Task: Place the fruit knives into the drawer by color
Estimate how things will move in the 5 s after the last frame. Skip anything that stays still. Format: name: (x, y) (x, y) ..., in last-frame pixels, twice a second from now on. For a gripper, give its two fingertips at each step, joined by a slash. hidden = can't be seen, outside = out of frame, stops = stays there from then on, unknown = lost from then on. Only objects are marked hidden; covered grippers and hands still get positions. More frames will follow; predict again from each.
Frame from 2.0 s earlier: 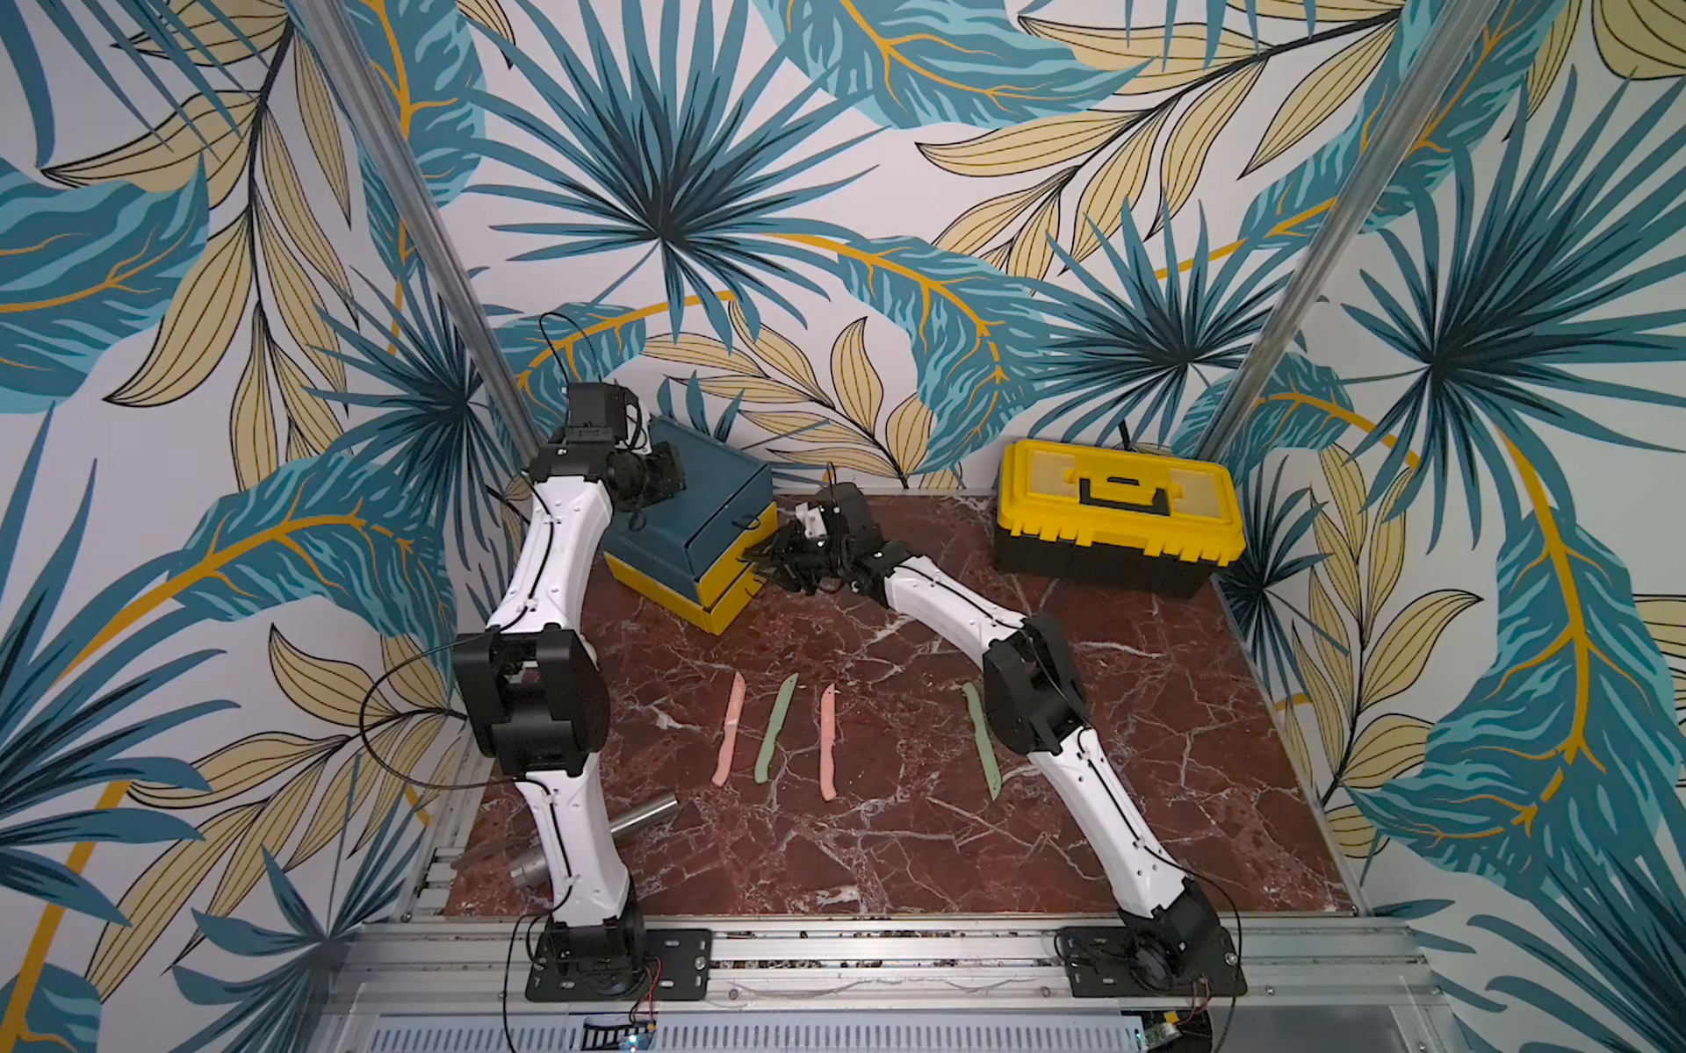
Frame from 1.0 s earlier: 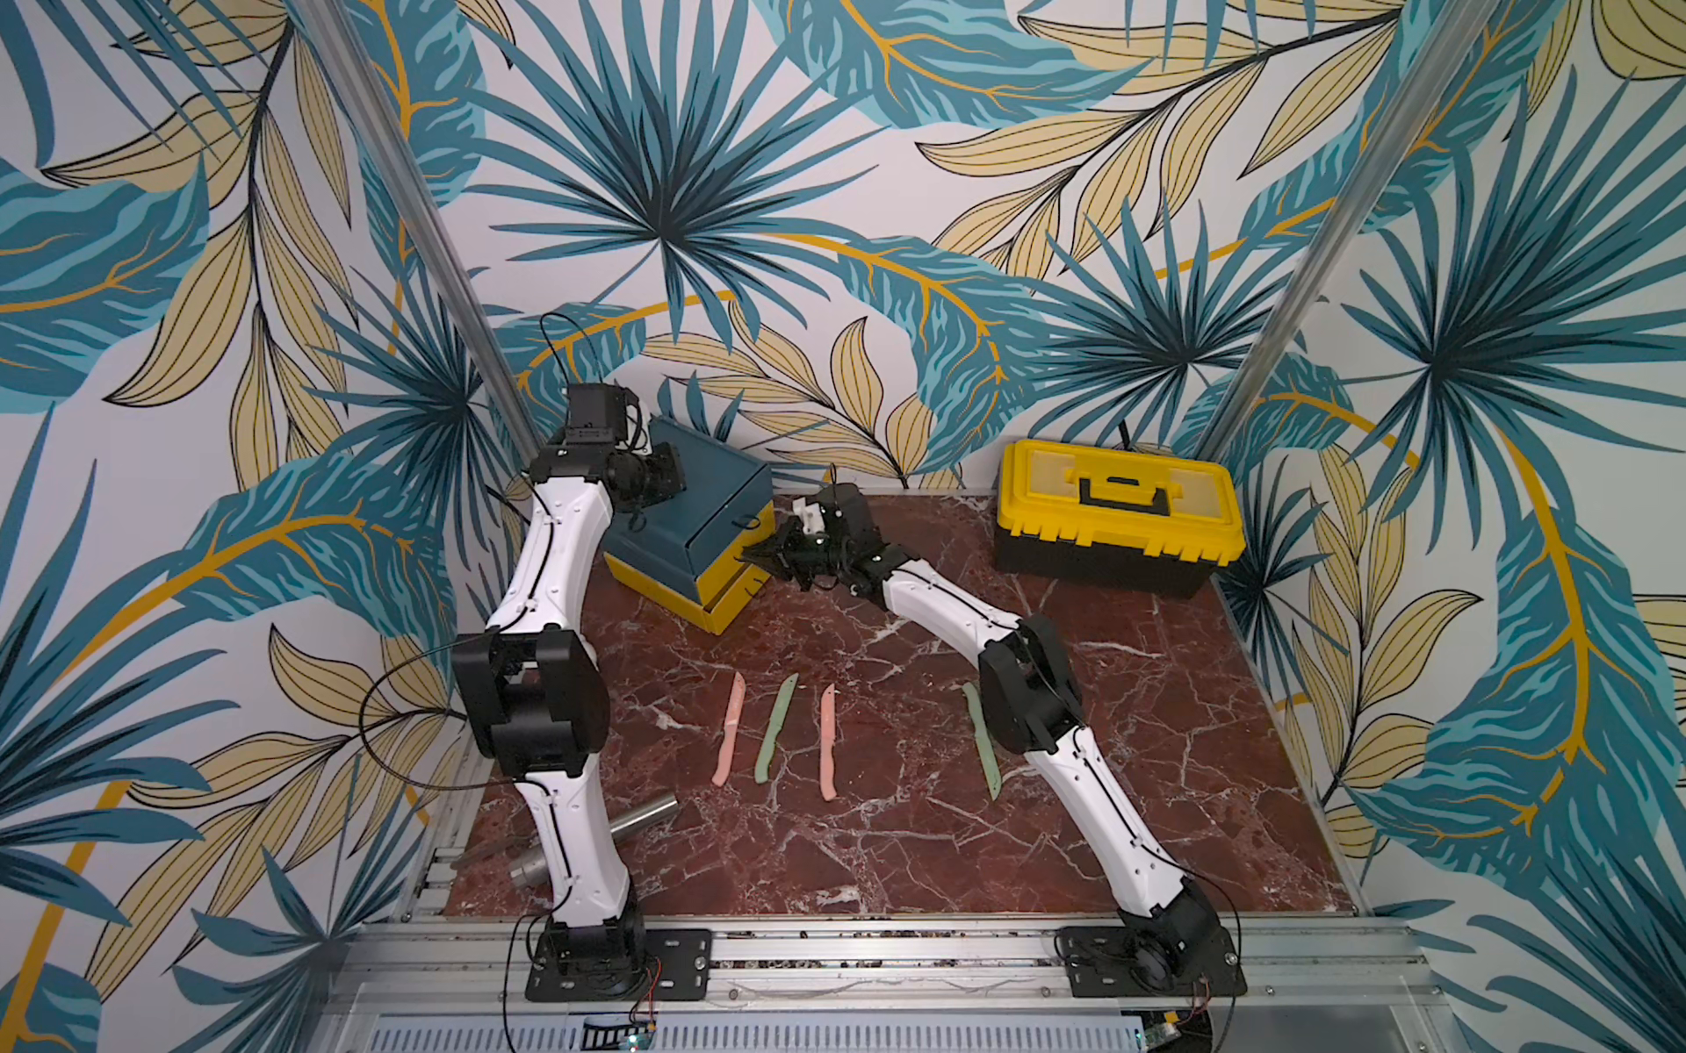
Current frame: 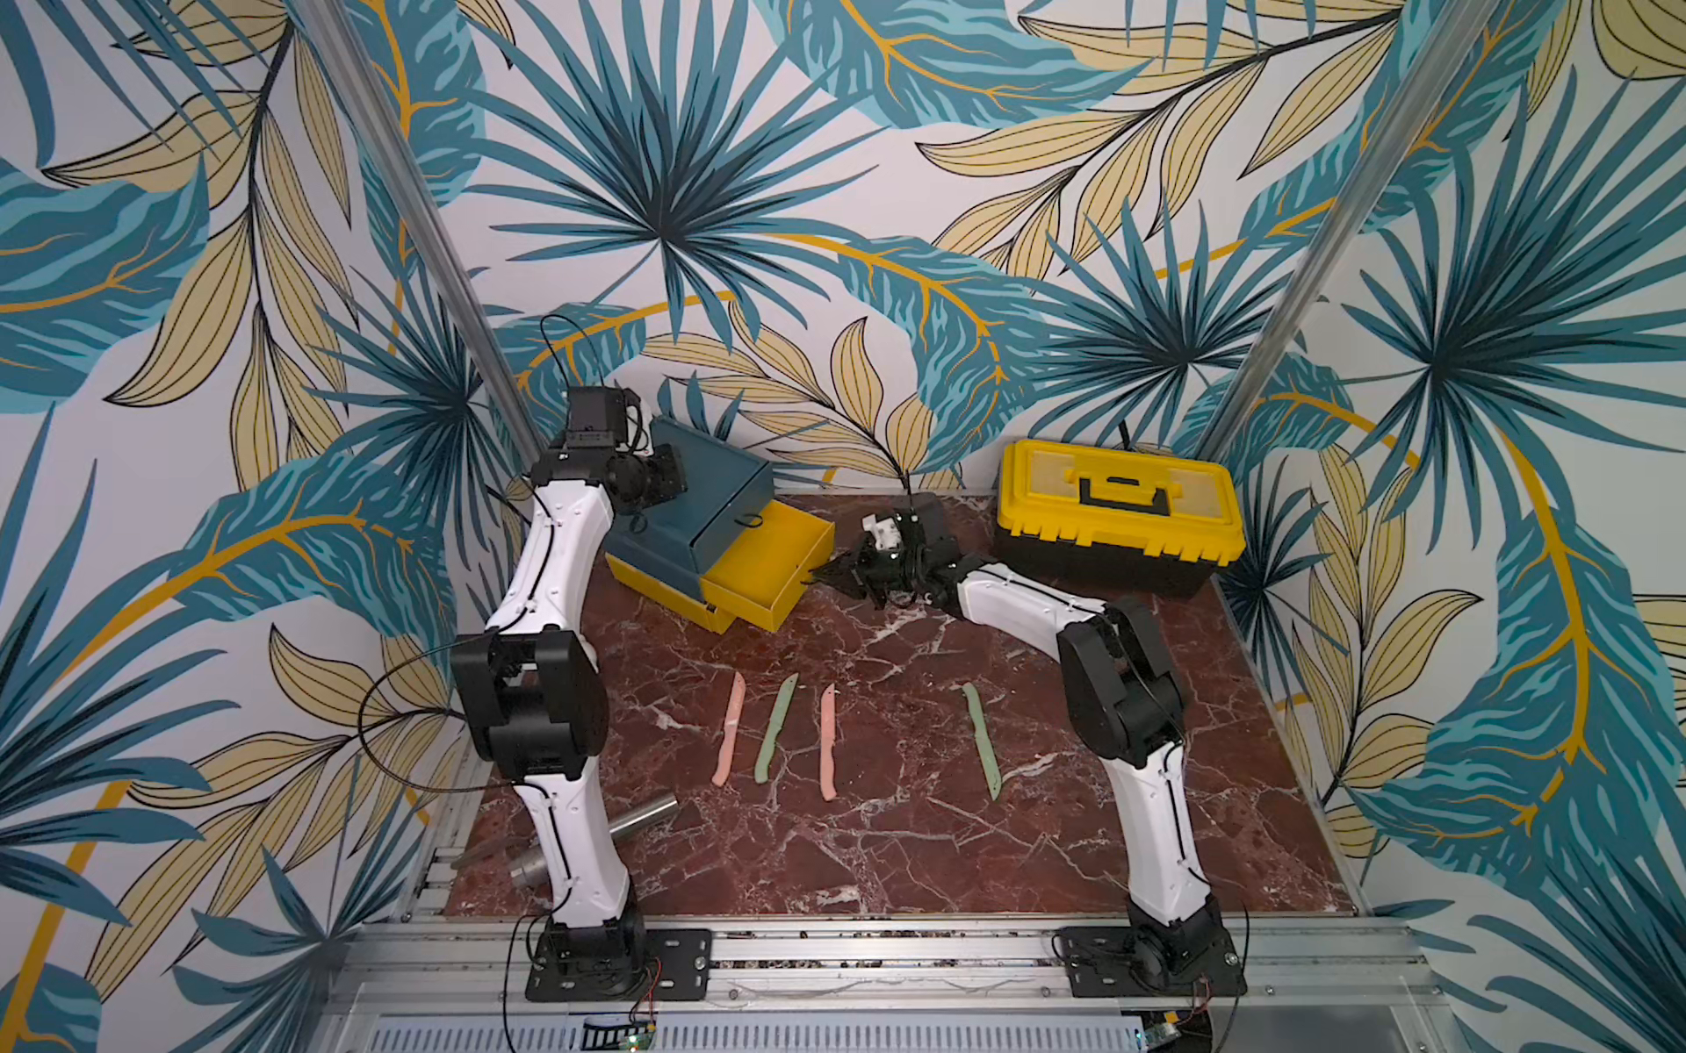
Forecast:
robot's left gripper: (679, 482)/(680, 482) (680, 484)/(680, 484) (656, 496)/(716, 477) (714, 541)/(782, 532) (833, 688)/(896, 689) (869, 687)/(927, 688) (869, 689)/(927, 689) (866, 696)/(924, 696) (860, 708)/(918, 709) stops
robot's right gripper: (817, 571)/(818, 573) (831, 552)/(849, 582) (869, 577)/(895, 606) (941, 676)/(985, 690) (980, 729)/(1026, 732) (976, 726)/(1009, 726) (983, 729)/(992, 729) (971, 699)/(977, 699) stops

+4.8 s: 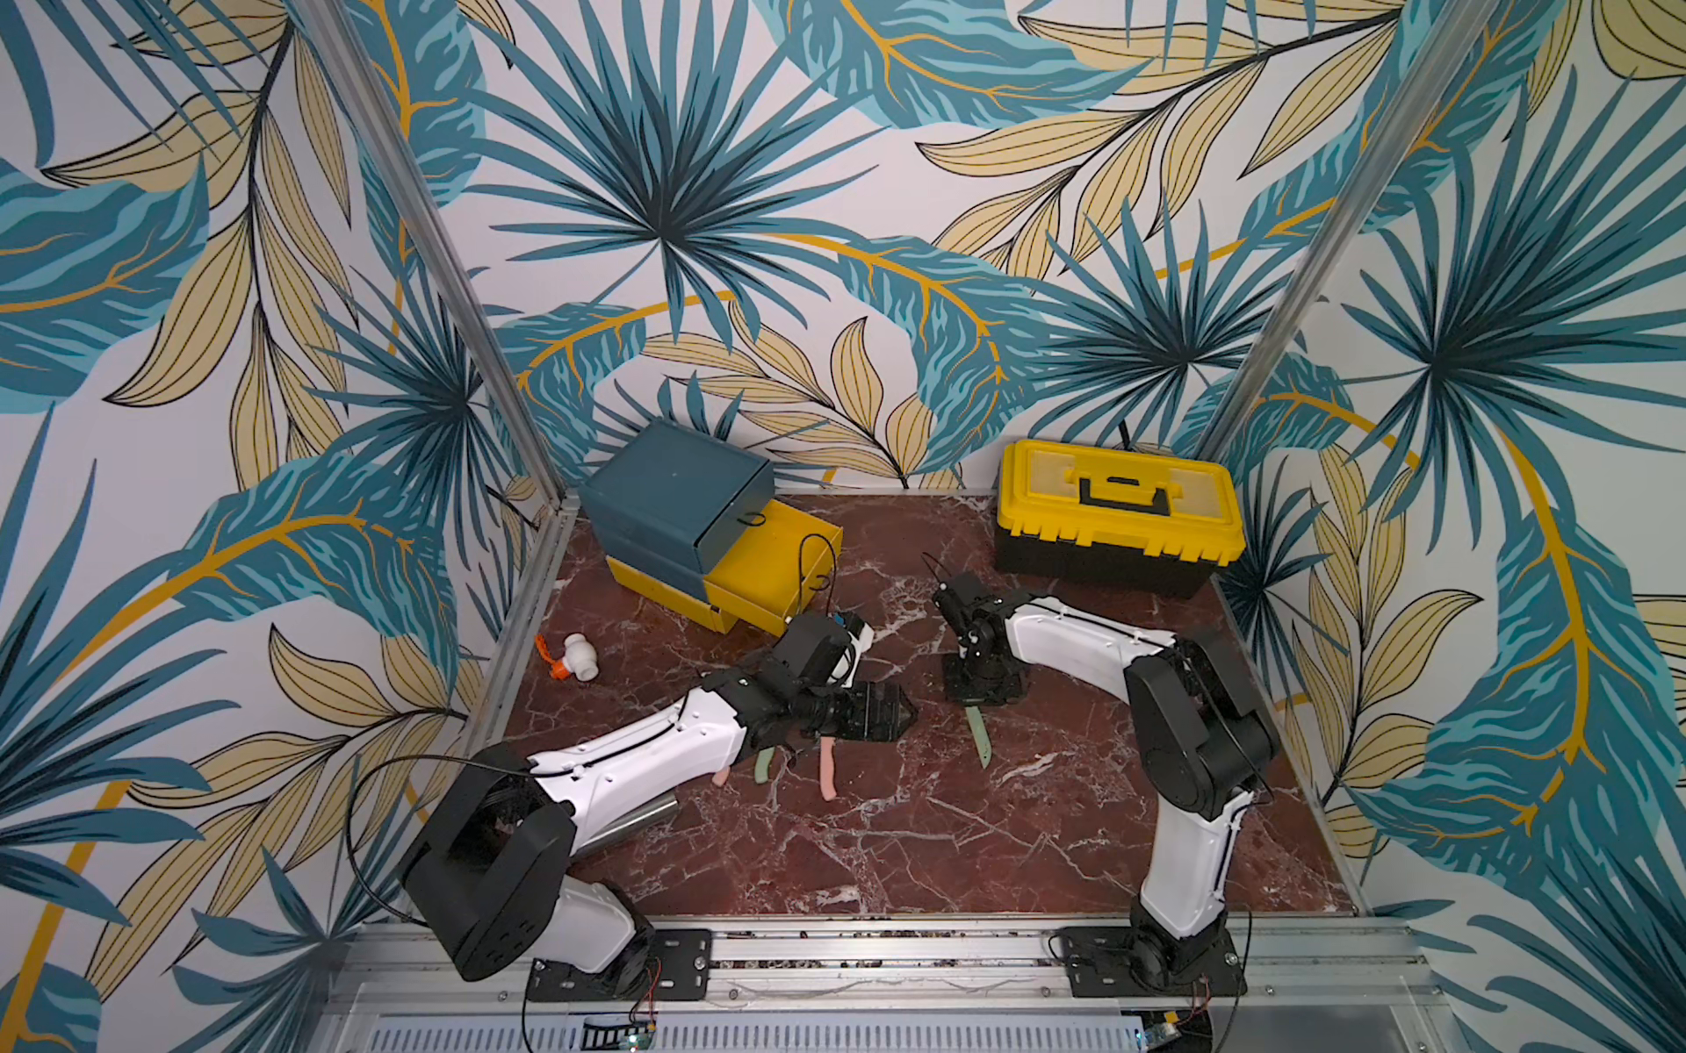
green fruit knife: (975, 711) (975, 711) (975, 710) (973, 705) (948, 687) (915, 655) (863, 593) (809, 542) (782, 541) (769, 562) (761, 574)
robot's left gripper: (859, 714)/(916, 716) (855, 717)/(912, 719) (854, 715)/(911, 717) (853, 714)/(910, 715) (834, 694)/(891, 693) (809, 668)/(868, 666) (733, 578)/(792, 567) (728, 574)/(786, 562) (723, 579)/(781, 566) (743, 669)/(802, 659) (744, 737)/(800, 726)
robot's right gripper: (964, 703)/(977, 703) (965, 703)/(975, 703) (966, 703)/(976, 703) (969, 696)/(979, 696) (941, 678)/(951, 680) (915, 682)/(924, 687) (864, 575)/(872, 581) (792, 518)/(798, 525) (776, 515)/(794, 538) (829, 566)/(856, 587) (868, 666)/(911, 690)

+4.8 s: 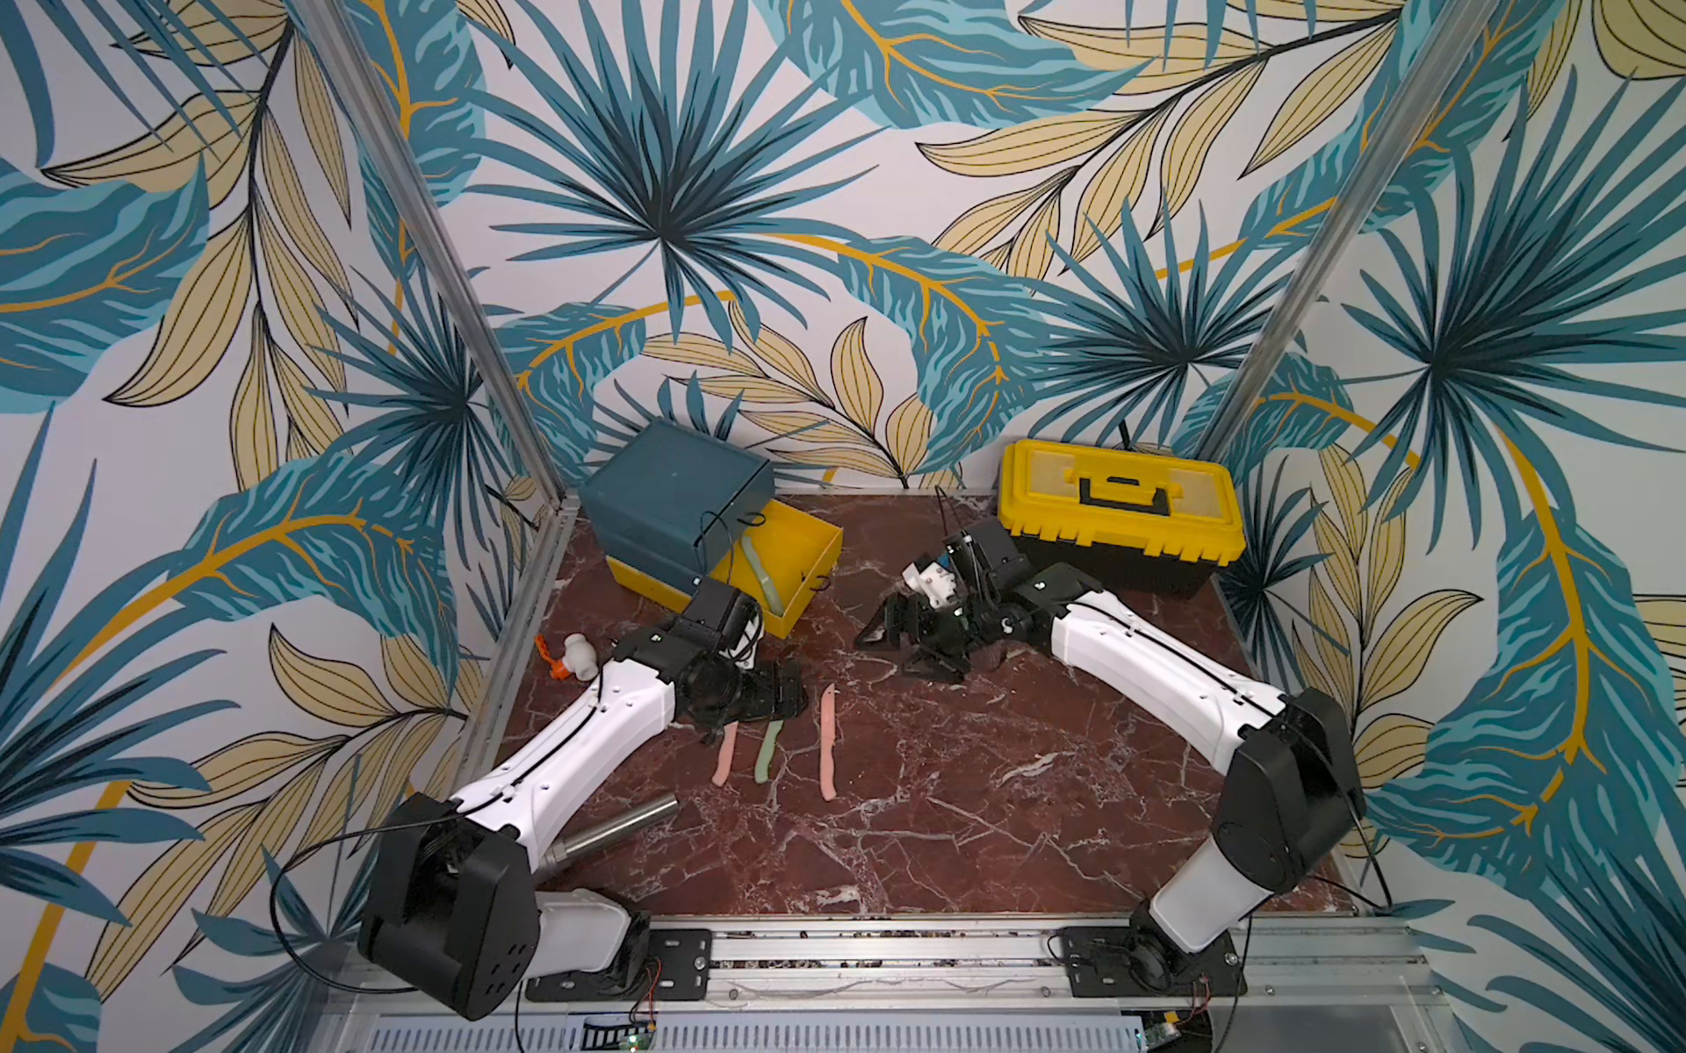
green fruit knife: (775, 727) (775, 727) (775, 727) (774, 728) (772, 729) (771, 730) (770, 734) (776, 712) (792, 668) (794, 584) (780, 564)
robot's left gripper: (744, 714)/(806, 703) (751, 758)/(799, 750) (754, 736)/(795, 733) (764, 743)/(783, 742) (767, 743)/(778, 742) (768, 743)/(778, 743) (766, 745)/(776, 745) (767, 726)/(777, 727) (784, 681)/(794, 684) (787, 576)/(797, 582) (760, 548)/(786, 560)
robot's right gripper: (855, 645)/(898, 670) (872, 671)/(915, 694) (878, 683)/(922, 704) (882, 688)/(926, 709) (882, 689)/(925, 709) (880, 690)/(924, 711) (879, 690)/(924, 711) (875, 692)/(920, 713) (866, 677)/(910, 699) (853, 657)/(897, 679) (852, 644)/(895, 667)

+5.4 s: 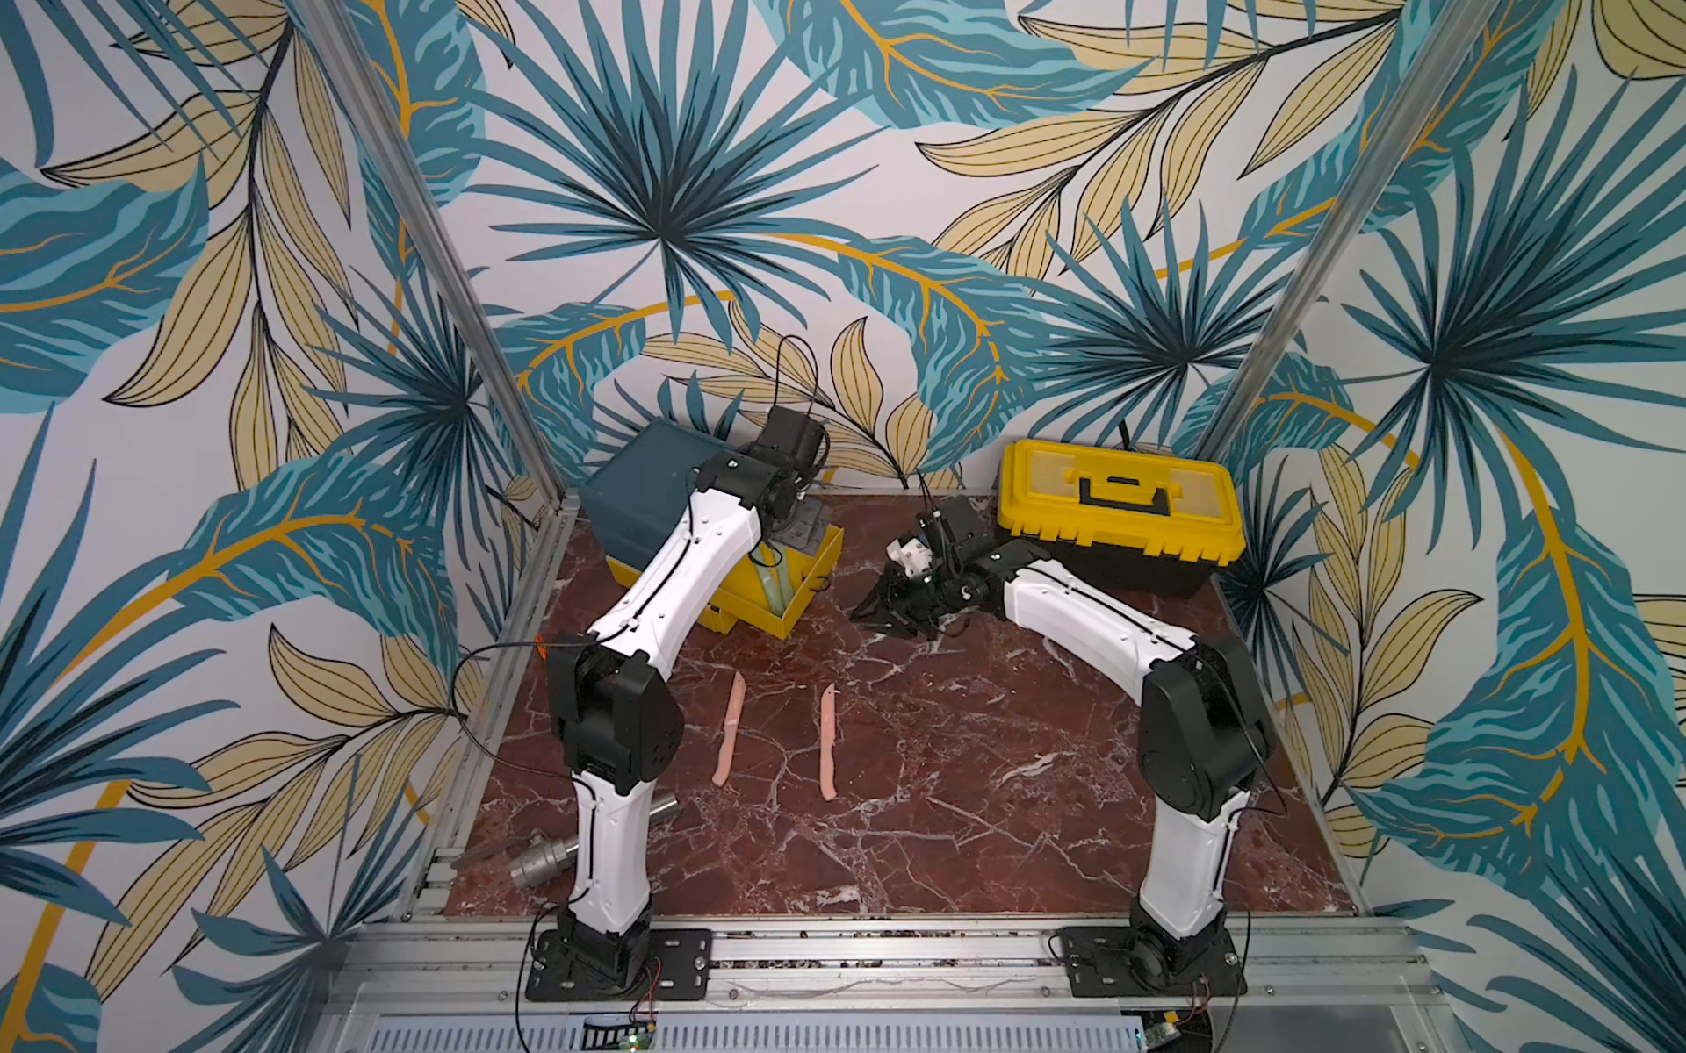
yellow drawer with loop handle: (761, 563) (760, 563) (749, 557) (714, 549) (698, 545) stops
yellow drawer with loop handle: (701, 574) (701, 574) (701, 574) (701, 574) (701, 574) (701, 574) (701, 574) (701, 574) (701, 574) (746, 582) (754, 585)
robot's left gripper: (752, 508)/(809, 530) (709, 472)/(710, 472) (662, 501)/(662, 501) (669, 500)/(670, 500) stops
robot's right gripper: (852, 618)/(860, 624) (831, 588)/(832, 588) (809, 562)/(809, 563) (739, 544)/(739, 545) (759, 555)/(770, 577) (765, 569)/(778, 590) (763, 576)/(773, 597) (757, 572)/(761, 582) (757, 573)/(757, 575) (799, 593)/(799, 595) (816, 583)/(831, 619)

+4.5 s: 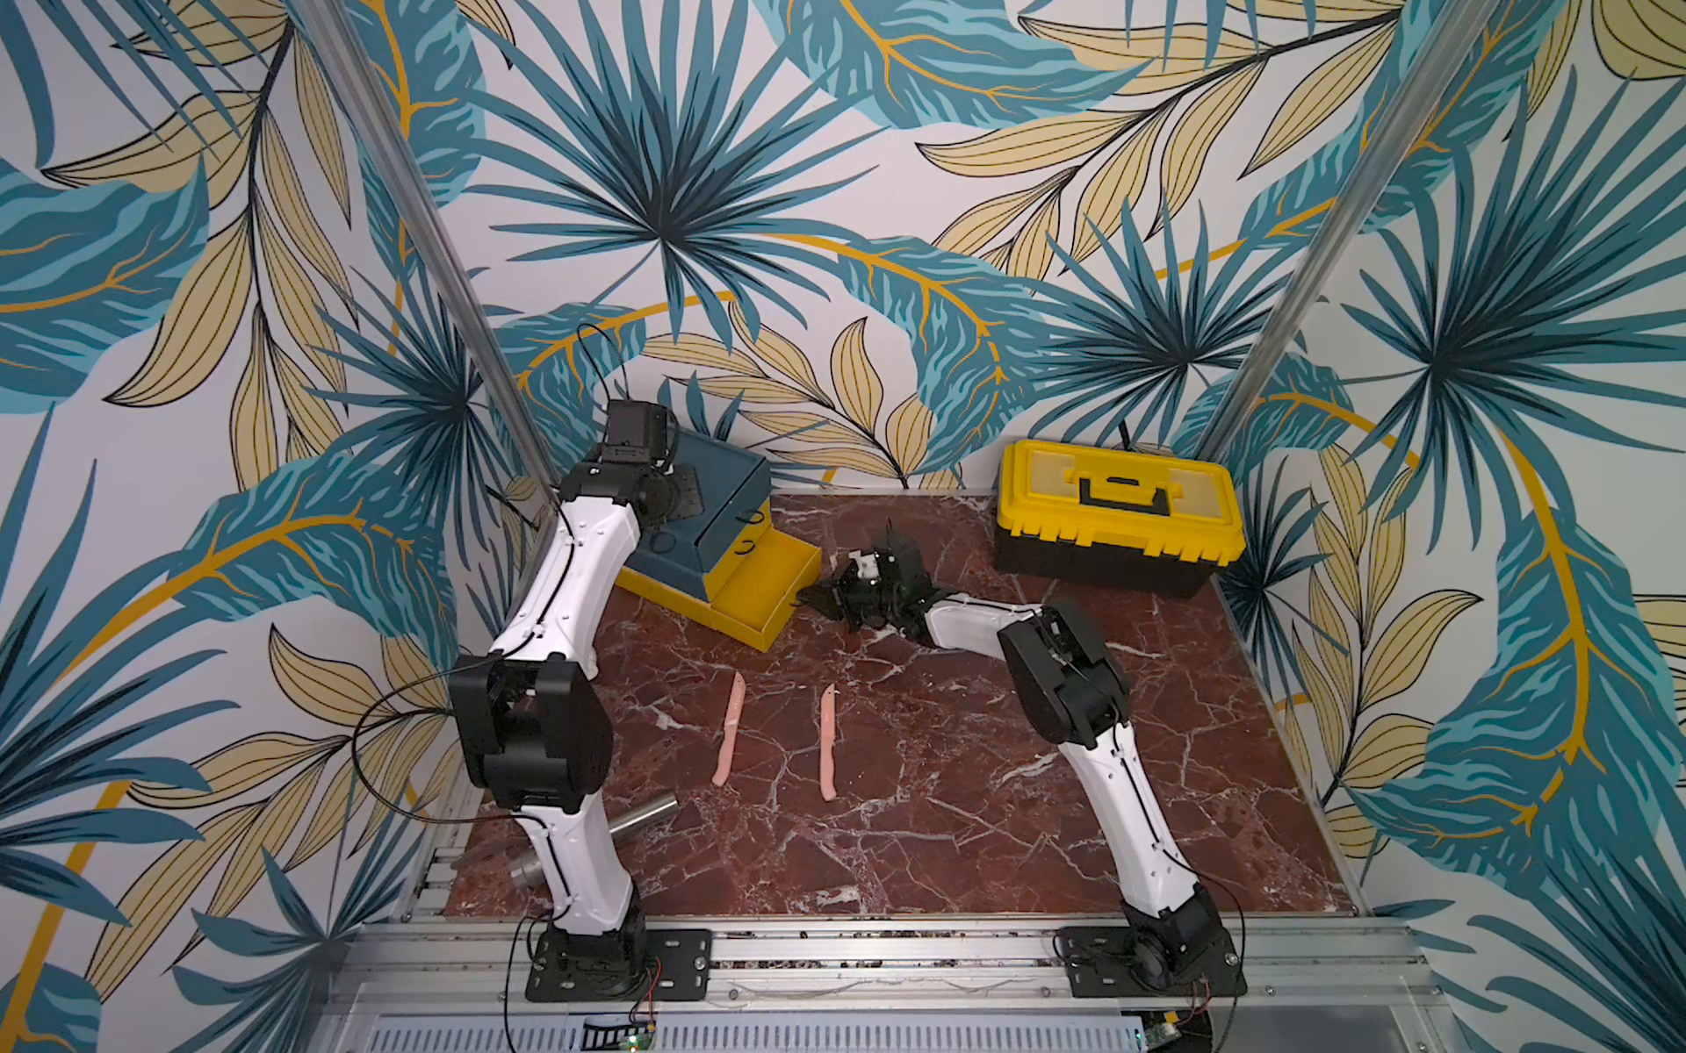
robot's left gripper: (677, 503)/(677, 503) (677, 504)/(679, 504) (653, 515)/(719, 503) (650, 557)/(725, 550) (699, 705)/(767, 699) (723, 722)/(784, 713) (712, 721)/(773, 712) (698, 726)/(761, 717) stops
robot's right gripper: (799, 593)/(799, 595) (816, 583)/(831, 619) (840, 612)/(867, 648) (831, 684)/(876, 706) (817, 729)/(870, 738) (831, 756)/(865, 756) (822, 759)/(856, 759) (816, 754)/(848, 754) (791, 738)/(825, 738) (793, 745)/(830, 745) (785, 752)/(836, 752)

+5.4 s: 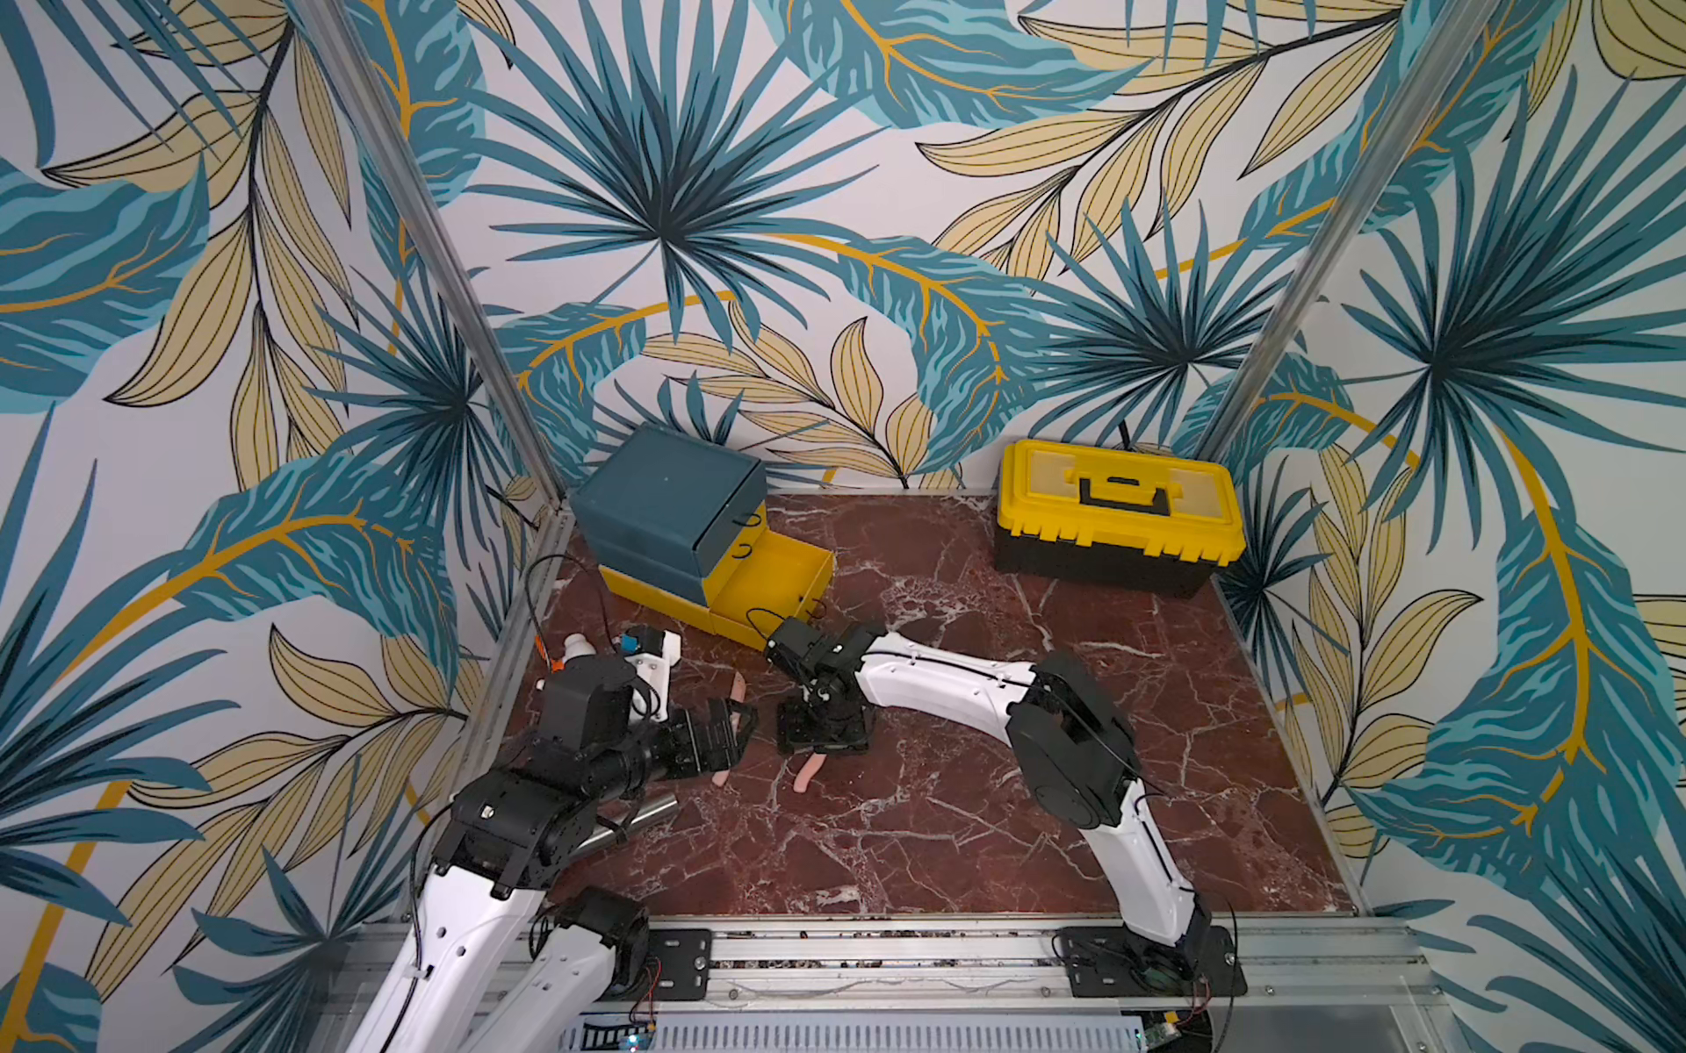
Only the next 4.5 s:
pink fruit knife: (827, 742) (825, 740) (866, 722) (903, 704) (911, 700) (915, 700) (917, 700) (912, 686) (899, 669) (885, 671)
robot's left gripper: (695, 724)/(759, 714) (695, 723)/(758, 713) (705, 724)/(766, 713) (742, 704)/(799, 692) (778, 697)/(835, 691) (784, 698)/(840, 691) (786, 700)/(842, 692) (787, 690)/(844, 686) (768, 677)/(827, 673) (761, 657)/(819, 658)
robot's right gripper: (785, 754)/(833, 754) (801, 754)/(830, 752) (848, 738)/(867, 736) (900, 707)/(918, 705) (905, 703)/(927, 700) (909, 703)/(924, 701) (913, 702)/(924, 701) (908, 691)/(919, 690) (894, 674)/(905, 675) (873, 678)/(884, 681)

